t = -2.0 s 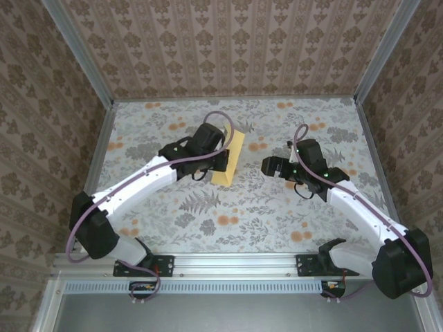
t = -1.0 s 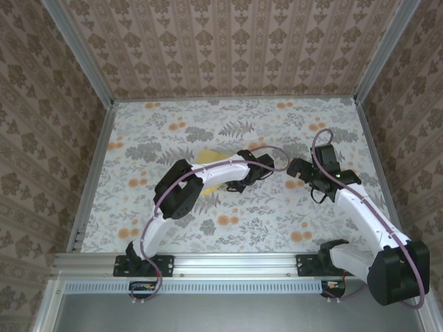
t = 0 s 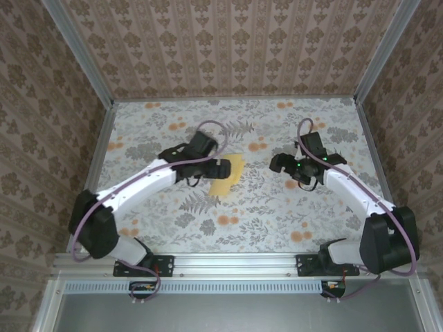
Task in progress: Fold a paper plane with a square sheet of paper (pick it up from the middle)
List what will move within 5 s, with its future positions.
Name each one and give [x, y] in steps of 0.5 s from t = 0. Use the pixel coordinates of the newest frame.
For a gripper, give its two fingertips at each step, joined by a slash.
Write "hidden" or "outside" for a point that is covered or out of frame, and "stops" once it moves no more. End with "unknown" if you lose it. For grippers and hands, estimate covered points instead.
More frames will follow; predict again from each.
yellow sheet of paper: [227, 175] [227, 177] [228, 180] [233, 183] [236, 185] [236, 185] [236, 185] [236, 185] [236, 184] [234, 181] [233, 180]
robot's left gripper: [203, 169]/[226, 170] [158, 183]/[179, 172] [160, 185]/[179, 173] [166, 180]/[183, 171] [210, 172]/[220, 170] [226, 177]/[231, 175] [224, 179]/[229, 177] [224, 179]/[230, 177] [226, 177]/[231, 175] [225, 180]/[230, 178] [222, 173]/[226, 172]
robot's right gripper: [273, 167]/[292, 176] [215, 176]/[229, 178] [205, 187]/[219, 187] [219, 201]/[232, 195] [247, 191]/[261, 193] [245, 194]/[257, 199] [242, 198]/[253, 203] [245, 200]/[249, 203] [248, 199]/[248, 199] [240, 191]/[240, 191] [234, 189]/[234, 189]

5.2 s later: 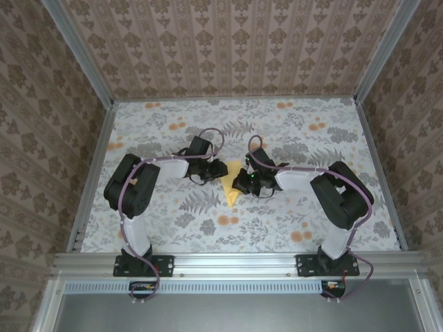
robot's left gripper: [223, 176]/[226, 174] [223, 176]/[227, 175] [223, 176]/[227, 175] [224, 176]/[227, 175] [224, 176]/[227, 175] [224, 176]/[227, 175] [224, 176]/[227, 175] [220, 175]/[224, 173] [213, 172]/[217, 170] [216, 178]/[220, 177] [226, 182]/[226, 182]

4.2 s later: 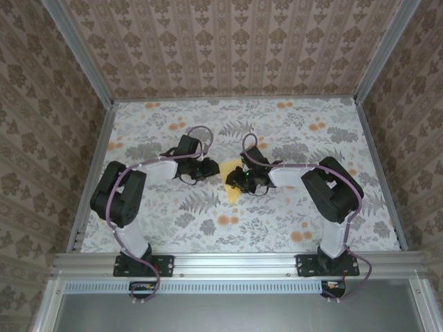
robot's left gripper: [214, 174]/[218, 172] [221, 180]/[223, 180] [226, 183]/[227, 183] [227, 186]/[227, 186] stops
robot's right gripper: [228, 184]/[233, 188] [232, 187]/[232, 187] [232, 187]/[232, 187] [232, 187]/[232, 187] [234, 188]/[234, 188] [234, 201]/[234, 201] [229, 199]/[229, 199] [231, 203]/[231, 203] [232, 204]/[232, 204] [228, 203]/[228, 203] [231, 207]/[231, 207]

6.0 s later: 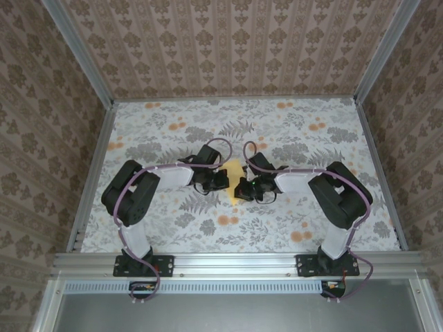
robot's left gripper: [226, 187]/[226, 187] [225, 187]/[226, 187] [225, 187]/[225, 187] [225, 187]/[225, 187] [225, 187]/[226, 187] [230, 185]/[233, 184] [233, 196]/[234, 195] [230, 199]/[231, 199] stops
robot's right gripper: [235, 198]/[235, 198] [236, 189]/[236, 189] [237, 183]/[237, 183] [241, 183]/[241, 183] [250, 171]/[250, 171] [244, 178]/[244, 178] [240, 181]/[240, 181] [241, 183]/[241, 183] [235, 193]/[235, 193] stops

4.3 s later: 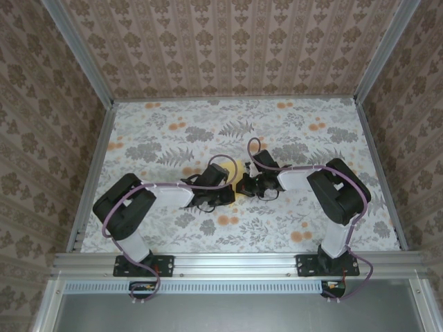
robot's left gripper: [232, 199]/[233, 199] [232, 200]/[232, 200] [232, 200]/[232, 200] [232, 200]/[232, 200] [232, 200]/[232, 200] [233, 196]/[234, 196] [235, 196]/[236, 196] [239, 201]/[240, 202] [240, 207]/[241, 208] [235, 208]/[236, 208] [229, 187]/[230, 187]
robot's right gripper: [236, 193]/[236, 193] [236, 193]/[236, 193] [239, 187]/[239, 187] [247, 175]/[247, 175] [238, 182]/[238, 182] [238, 186]/[238, 186] [237, 186]/[237, 186] [237, 186]/[237, 186] [238, 186]/[238, 186] [238, 185]/[238, 185] [240, 177]/[246, 180]

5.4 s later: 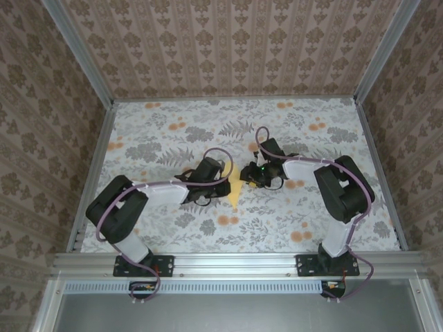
yellow sheet of paper: [230, 181] [230, 181] [230, 178] [232, 171] [235, 177] [237, 181] [236, 180] [236, 180] stops
robot's left gripper: [228, 189]/[228, 189] [224, 192]/[225, 192] [224, 192]/[224, 192] [207, 176]/[215, 175] [211, 182]/[223, 186] [225, 188]/[235, 195] [226, 190]/[234, 197] [227, 189]/[235, 197] [227, 188]/[235, 195] [230, 192]/[233, 195] [229, 196]/[231, 198]
robot's right gripper: [241, 180]/[247, 183] [239, 183]/[243, 185] [238, 184]/[239, 185] [241, 171]/[241, 171] [240, 177]/[240, 177] [243, 186]/[243, 186] [241, 185]/[241, 185] [241, 184]/[241, 184] [240, 186]/[240, 186] [238, 185]/[240, 188] [241, 179]/[247, 185]

